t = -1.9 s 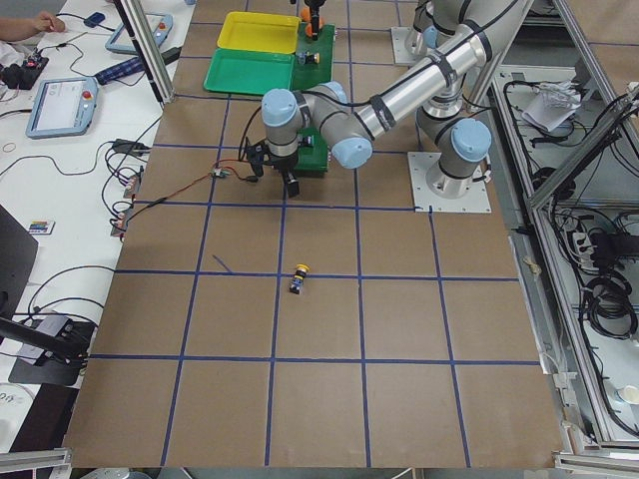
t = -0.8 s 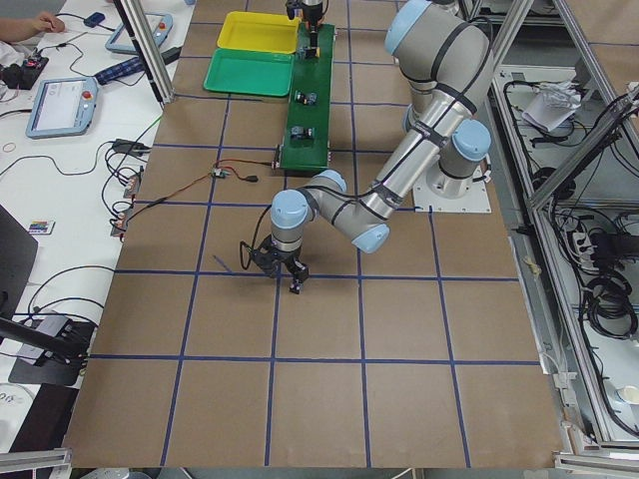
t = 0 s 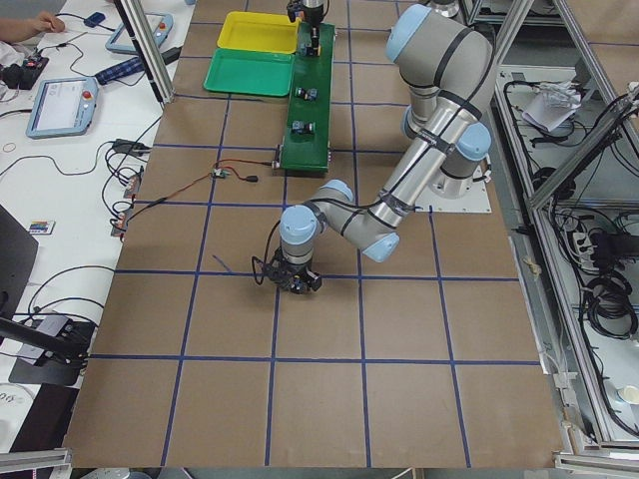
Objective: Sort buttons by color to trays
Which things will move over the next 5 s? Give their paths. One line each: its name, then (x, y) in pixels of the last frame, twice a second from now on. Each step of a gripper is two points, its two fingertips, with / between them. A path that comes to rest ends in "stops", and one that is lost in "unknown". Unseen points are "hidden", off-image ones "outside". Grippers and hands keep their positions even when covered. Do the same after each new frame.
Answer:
yellow push button: (299, 278) (299, 278) (291, 261) (280, 234) (286, 200) (293, 167) (299, 141) (305, 138) (305, 138) (305, 135) (305, 131)
yellow push button: (310, 49) (303, 41) (293, 28) (282, 13) (283, 20) (284, 26) (286, 31) (286, 31) hidden hidden hidden
green push button: (306, 94) (306, 90) (307, 87) (308, 84) hidden hidden hidden hidden hidden (310, 68) (310, 66)
green push button: (303, 127) (303, 123) (304, 120) (304, 117) (304, 114) (304, 111) (305, 109) hidden (306, 102) (307, 99) (307, 96)
robot's left gripper: (309, 288)/(288, 270) (309, 285)/(294, 273) (303, 281)/(295, 274) (285, 241)/(280, 233) (280, 198)/(279, 189) (287, 160)/(288, 151) (303, 144)/(303, 137) (306, 145)/(306, 137) (300, 142)/(301, 125) (293, 104)/(296, 83) (291, 80)/(295, 58)
robot's right gripper: (315, 56)/(315, 50) (311, 51)/(310, 46) (295, 33)/(294, 28) (286, 17)/(285, 13) (287, 12)/(285, 8) (291, 14)/(287, 4) (296, 17)/(291, 6) (296, 18)/(291, 7) (298, 19)/(294, 9) (310, 34)/(309, 22) (316, 46)/(318, 33)

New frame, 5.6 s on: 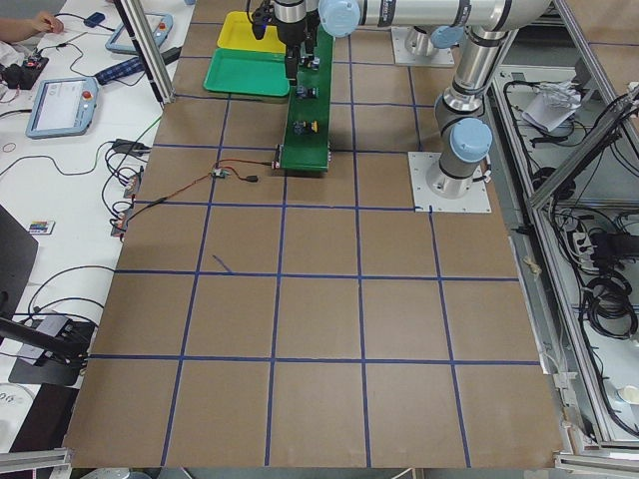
yellow push button: (306, 127) (306, 124) (306, 121) (307, 118) (307, 115) (307, 112) (308, 109) (308, 105) (308, 102) (308, 100) (308, 97)
green push button: (310, 63) (295, 56) (281, 49) (267, 42) (270, 63) stops
green push button: (307, 93) (307, 90) (307, 87) (308, 85) (308, 82) (308, 79) (308, 76) (308, 73) stops
robot's left gripper: (293, 85)/(296, 63) (305, 92)/(305, 72) (296, 95)/(295, 75) (294, 97)/(292, 77) (295, 92)/(294, 72) (299, 97)/(298, 78) (307, 100)/(306, 81) (309, 106)/(307, 87) (308, 107)/(306, 88) (308, 107)/(306, 88) (315, 107)/(312, 89)
robot's right gripper: (312, 61)/(314, 48) (316, 68)/(317, 58) (303, 58)/(304, 52) (273, 51)/(274, 45) (275, 52)/(277, 42) (297, 43)/(297, 34) (318, 39)/(317, 30) (320, 40)/(320, 31) (319, 53)/(320, 45) (316, 65)/(317, 57) (313, 68)/(314, 60)

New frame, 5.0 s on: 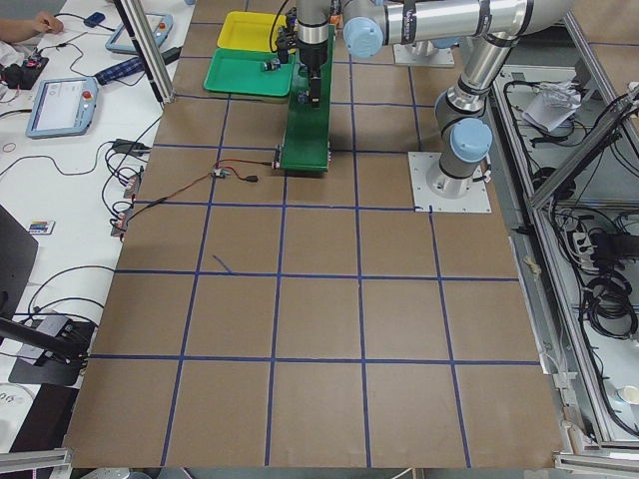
yellow push button: (309, 97) (309, 94) (309, 91) (309, 88) (310, 84) (310, 82) (310, 79) (310, 76) (310, 73) (310, 71) hidden
green push button: (309, 70) hidden hidden hidden (277, 77) stops
robot's right gripper: (313, 68)/(314, 60) (311, 68)/(312, 62) (292, 62)/(293, 56) (272, 54)/(273, 47) (284, 50)/(284, 37) (312, 42)/(312, 30) (319, 48)/(321, 38) (318, 65)/(321, 54) (317, 72)/(320, 61) (314, 75)/(316, 65) (305, 66)/(306, 62)

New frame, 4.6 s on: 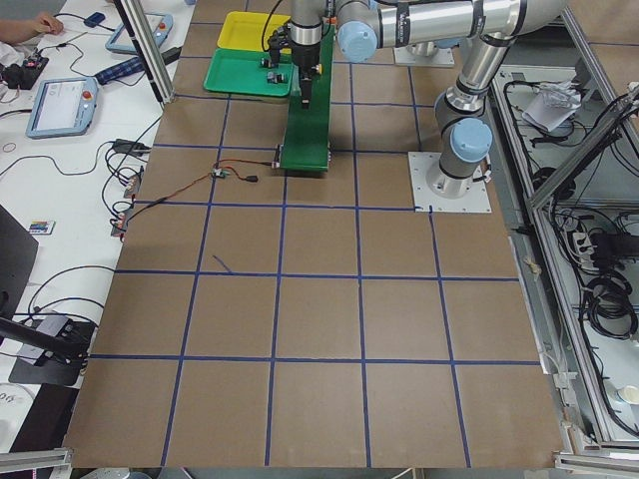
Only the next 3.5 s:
robot's right gripper: (313, 75)/(314, 67) (298, 58)/(299, 54) (280, 33)/(280, 28) (279, 27)/(278, 18) (290, 7)/outside outside outside outside

